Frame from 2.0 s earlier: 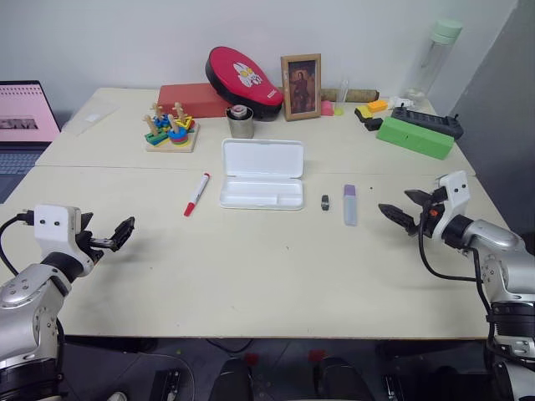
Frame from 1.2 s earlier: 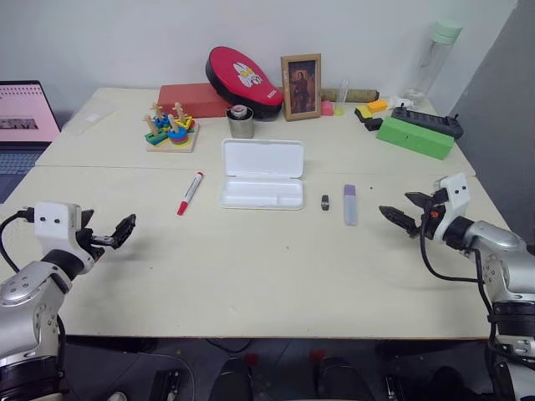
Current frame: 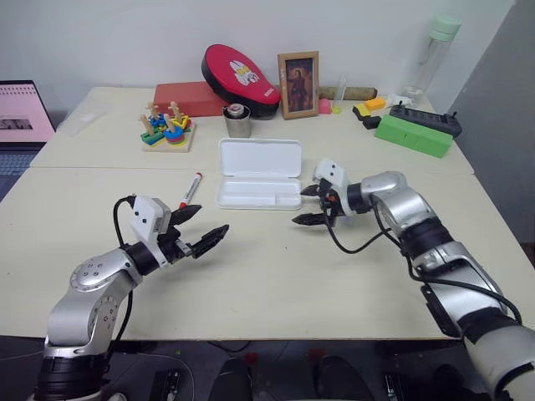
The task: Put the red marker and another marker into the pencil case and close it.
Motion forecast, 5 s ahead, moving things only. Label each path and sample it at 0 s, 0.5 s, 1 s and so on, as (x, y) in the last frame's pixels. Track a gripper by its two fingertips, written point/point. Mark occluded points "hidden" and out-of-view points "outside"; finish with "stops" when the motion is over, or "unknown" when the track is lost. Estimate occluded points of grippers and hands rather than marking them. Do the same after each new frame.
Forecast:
white pencil case: (262, 175) (262, 175) (263, 175) (268, 180) (265, 200) (268, 221) (269, 229) stops
left gripper: (201, 206)/(229, 226) (204, 208)/(232, 226) (205, 206)/(233, 224) (202, 207)/(230, 225) (186, 221)/(215, 240) (186, 229)/(213, 248) (186, 233)/(213, 253) (184, 225)/(212, 243) (171, 202)/(201, 216) (169, 185)/(202, 192) (176, 196)/(203, 200)
right gripper: (300, 193)/(292, 220) (283, 202)/(275, 229) (282, 204)/(276, 222) (283, 211)/(280, 218) (290, 232)/(289, 239) (293, 254)/(292, 261) (292, 264)/(292, 271) (288, 246)/(288, 269) (301, 200)/(293, 236) (300, 185)/(288, 220) (305, 178)/(291, 213)

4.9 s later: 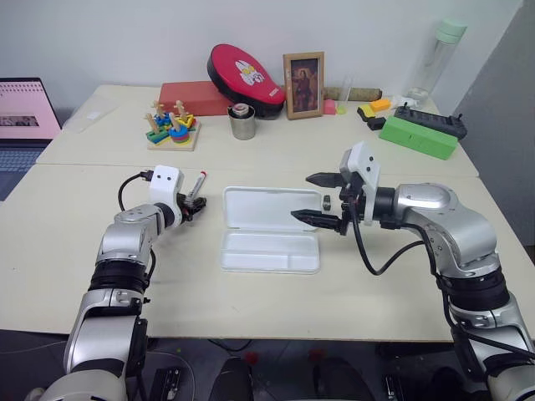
red and white marker: (191, 194) (192, 193) (187, 144) (262, 219) (273, 229) (272, 237) (270, 244) stops
translucent marker with purple cap: hidden hidden (350, 205) (350, 205) (350, 205) (350, 205) (350, 205) (350, 205) (332, 208) (302, 213) (273, 218)
left gripper: (174, 195)/(206, 200) (186, 198)/(195, 200) (180, 153)/(189, 155) (252, 215)/(255, 225) (265, 223)/(267, 232) (267, 222)/(269, 243) (285, 192)/(297, 223) (285, 179)/(304, 209) (262, 191)/(281, 222) (225, 214)/(243, 247) (189, 236)/(205, 272)
right gripper: (305, 179)/(291, 213) (305, 177)/(290, 211) (311, 170)/(299, 210) (339, 176)/(328, 216) (345, 185)/(330, 223) (347, 188)/(331, 225) (368, 185)/(340, 206) (371, 205)/(341, 212) (350, 211)/(328, 218) (318, 212)/(305, 224) (287, 213)/(283, 231)

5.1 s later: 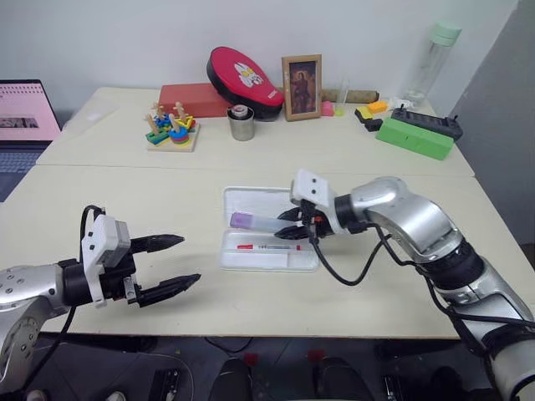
translucent marker with purple cap: (263, 224) (251, 246) (252, 254) (254, 259) stops
small dark gray eraser: hidden (325, 202) (325, 202) (325, 202) (325, 202) (325, 202) (325, 202) (325, 202) (327, 199) (319, 220) (312, 241)
left gripper: (185, 239)/(201, 275) (187, 241)/(206, 276) (188, 242)/(209, 277) (188, 240)/(210, 275) (200, 210)/(225, 241) (233, 180)/(259, 208) (242, 175)/(267, 203) (242, 177)/(267, 205) (243, 175)/(268, 203) (235, 193)/(256, 223) (226, 210)/(244, 244)
right gripper: (277, 217)/(274, 235) (264, 238)/(262, 255) (264, 245)/(261, 262) (265, 244)/(259, 270) (268, 170)/(254, 204) (338, 173)/(313, 190) (347, 185)/(320, 198) (336, 194)/(318, 205) (333, 197)/(324, 201) (323, 217)/(317, 223) (314, 237)/(309, 244)

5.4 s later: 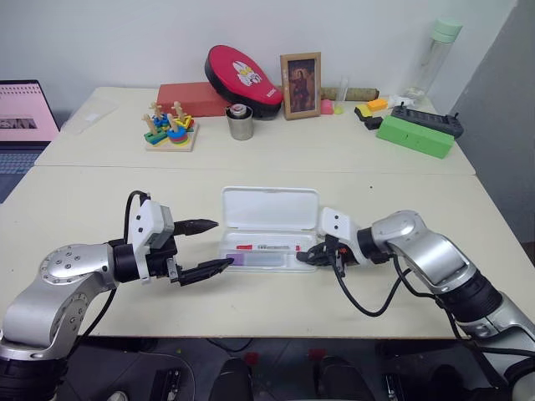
white pencil case: (269, 229) (269, 229) (269, 229) (269, 229) (269, 230) (270, 236) (270, 245) (267, 258) (265, 262) stops
small dark gray eraser: (306, 257) (303, 260) (303, 262) (303, 262) (303, 263) (302, 270) (301, 278) (300, 283) hidden hidden hidden
left gripper: (219, 224)/(234, 260) (219, 222)/(235, 257) (220, 216)/(238, 250) (221, 204)/(242, 235) (216, 199)/(240, 226) (216, 200)/(240, 227) (208, 211)/(230, 240) (197, 218)/(219, 247) (195, 219)/(217, 247) (195, 218)/(217, 247) (177, 202)/(204, 223)
right gripper: (306, 252)/(303, 261) (300, 242)/(297, 267) (299, 207)/(294, 238) (321, 170)/(315, 181) (311, 182)/(307, 186) (300, 192)/(297, 196) (294, 210)/(292, 214) (285, 234)/(286, 238) (284, 247)/(285, 250) (282, 262)/(282, 265) (307, 232)/(301, 243)

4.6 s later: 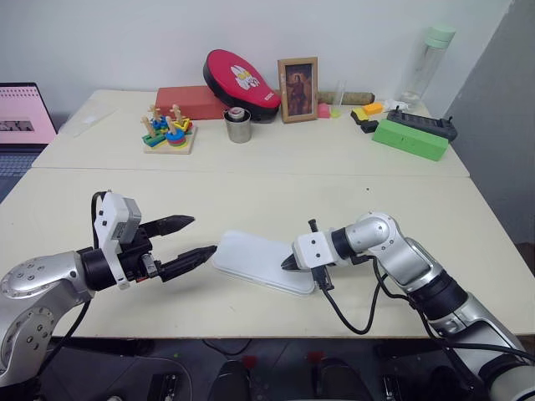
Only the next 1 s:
left gripper: (195, 218)/(217, 246) (173, 198)/(200, 217) (150, 178)/(183, 188)
right gripper: (281, 265)/(282, 268) (313, 223)/(306, 237) (345, 182)/(329, 206)

